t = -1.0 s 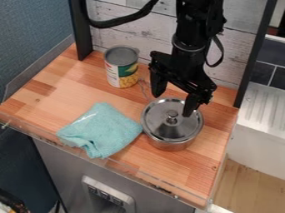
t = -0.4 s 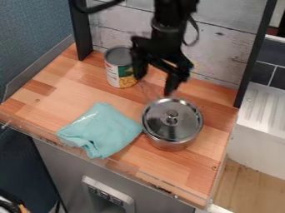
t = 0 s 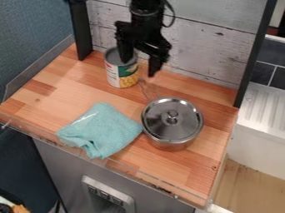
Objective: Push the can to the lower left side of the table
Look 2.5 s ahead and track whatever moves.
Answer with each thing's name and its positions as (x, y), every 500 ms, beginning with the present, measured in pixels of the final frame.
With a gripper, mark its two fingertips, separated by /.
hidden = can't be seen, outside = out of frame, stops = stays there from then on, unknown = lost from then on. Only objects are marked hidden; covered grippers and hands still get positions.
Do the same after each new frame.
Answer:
can of corn: (122, 67) (122, 67) (122, 67) (113, 80) (90, 88) (61, 98)
black robot gripper: (126, 61)/(151, 76) (130, 48)/(151, 61) (128, 42)/(148, 55) (117, 67)/(137, 79) (93, 78)/(112, 89) (62, 83)/(85, 92)

